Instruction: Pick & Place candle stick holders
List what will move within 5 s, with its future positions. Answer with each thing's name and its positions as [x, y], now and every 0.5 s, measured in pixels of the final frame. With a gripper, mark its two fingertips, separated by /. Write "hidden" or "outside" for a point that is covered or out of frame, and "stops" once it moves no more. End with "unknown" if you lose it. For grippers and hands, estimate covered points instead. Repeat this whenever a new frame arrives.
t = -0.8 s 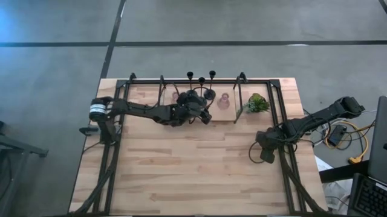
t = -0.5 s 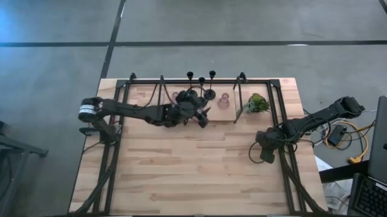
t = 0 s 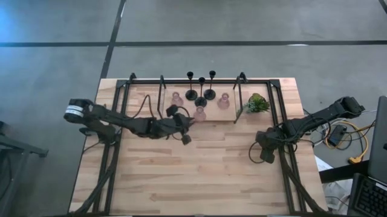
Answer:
robot's left gripper: [194, 117]/[196, 120] [192, 114]/[192, 114] [196, 115]/[196, 115] [198, 114]/[198, 114] [199, 113]/[199, 113] [200, 112]/[200, 112] [202, 113]/[202, 113] [197, 122]/[197, 122] [166, 135]/[166, 135] [155, 136]/[155, 136] [154, 132]/[154, 132]

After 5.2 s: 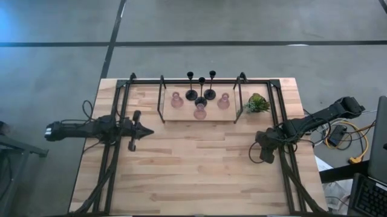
robot's right gripper: [262, 152]/[262, 152] [262, 152]/[262, 152] [261, 155]/[261, 155] [233, 134]/[233, 134] [236, 130]/[236, 130] [243, 134]/[243, 133] [245, 129]/[245, 128] stops

